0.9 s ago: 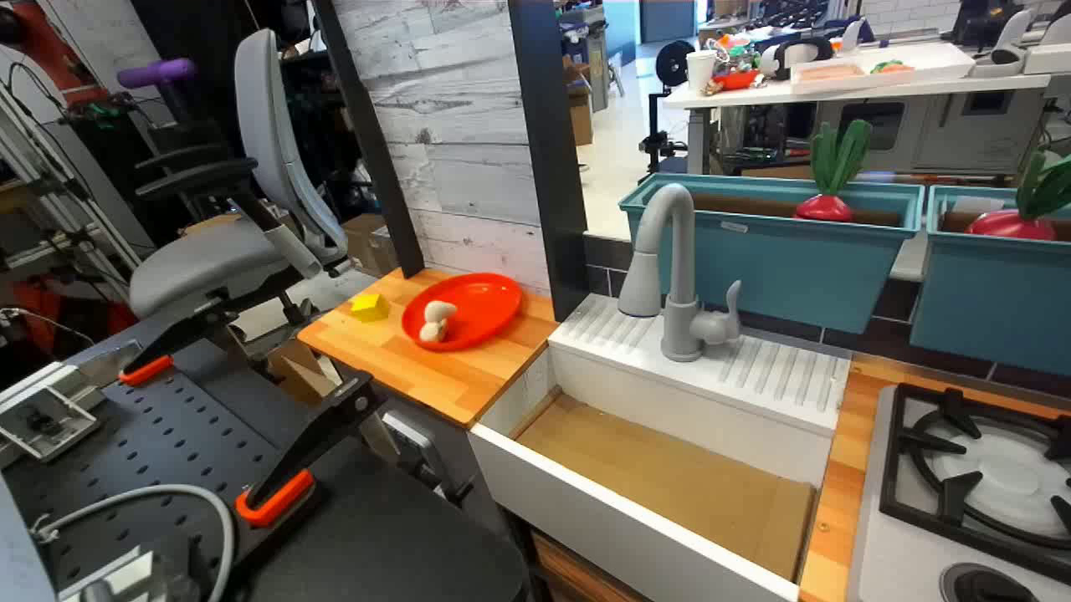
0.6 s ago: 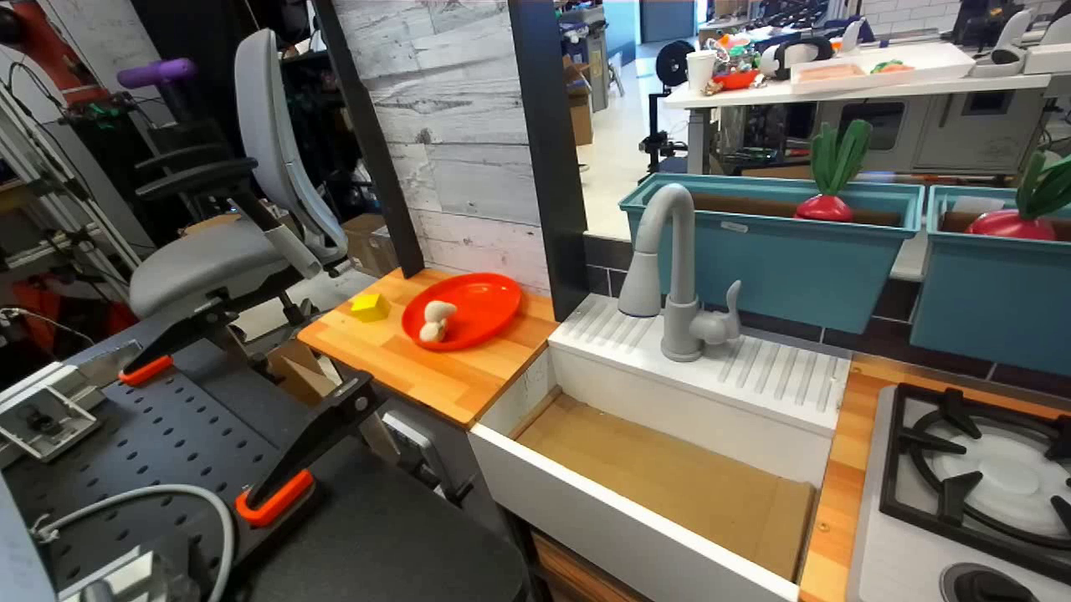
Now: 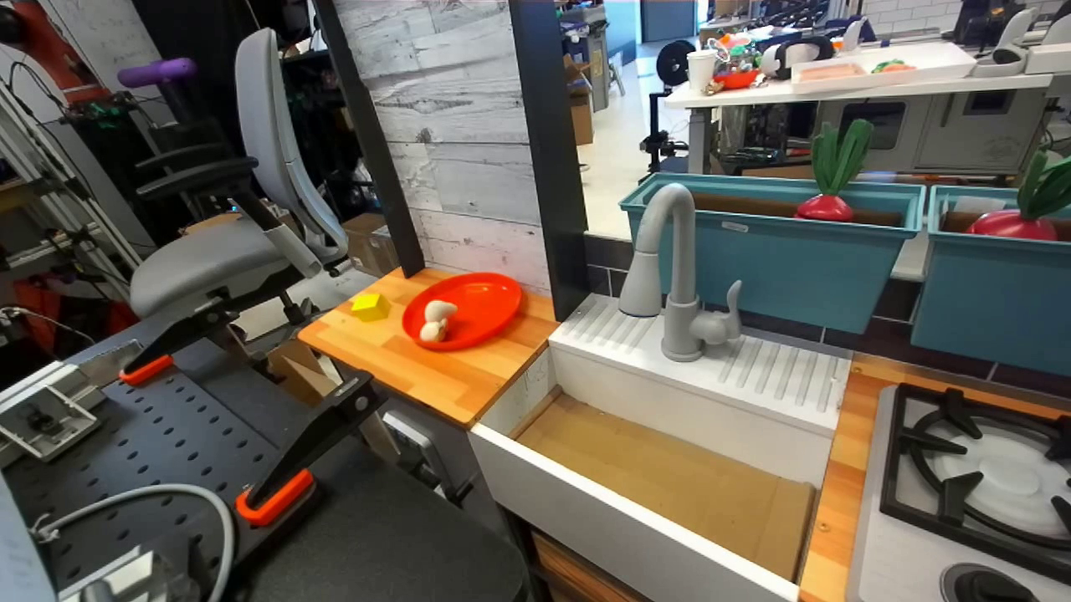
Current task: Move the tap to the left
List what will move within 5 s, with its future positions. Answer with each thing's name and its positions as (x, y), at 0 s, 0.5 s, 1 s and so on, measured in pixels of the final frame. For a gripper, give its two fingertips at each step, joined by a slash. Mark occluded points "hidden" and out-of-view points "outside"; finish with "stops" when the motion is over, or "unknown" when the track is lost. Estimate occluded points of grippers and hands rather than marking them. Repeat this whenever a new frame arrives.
black robot gripper: outside outside (581, 125)/(654, 152) (621, 206)/(703, 232) (619, 232)/(701, 254) (630, 242)/(675, 255) (632, 247)/(656, 256) (619, 239)/(638, 249) (604, 224)/(616, 236) (601, 218)/(613, 232) (594, 202)/(616, 231)

